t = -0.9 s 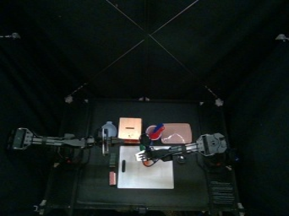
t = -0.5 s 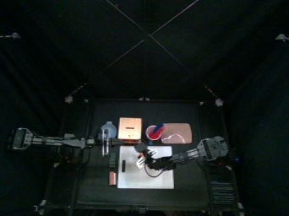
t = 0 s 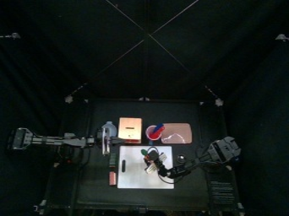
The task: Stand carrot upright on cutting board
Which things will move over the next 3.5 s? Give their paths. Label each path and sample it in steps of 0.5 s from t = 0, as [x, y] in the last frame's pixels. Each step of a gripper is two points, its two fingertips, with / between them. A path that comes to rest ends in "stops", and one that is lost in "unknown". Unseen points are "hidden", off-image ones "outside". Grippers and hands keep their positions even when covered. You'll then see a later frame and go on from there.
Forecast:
orange toy carrot with green top: [149, 159] [148, 160] [148, 161] [147, 162] [148, 163] stops
robot's right gripper: [142, 160]/[148, 155] [145, 165]/[148, 158] [143, 166]/[146, 158] [143, 165]/[146, 158] [142, 168]/[145, 160] [143, 170]/[147, 162] [144, 171]/[148, 163] [144, 172]/[148, 162]

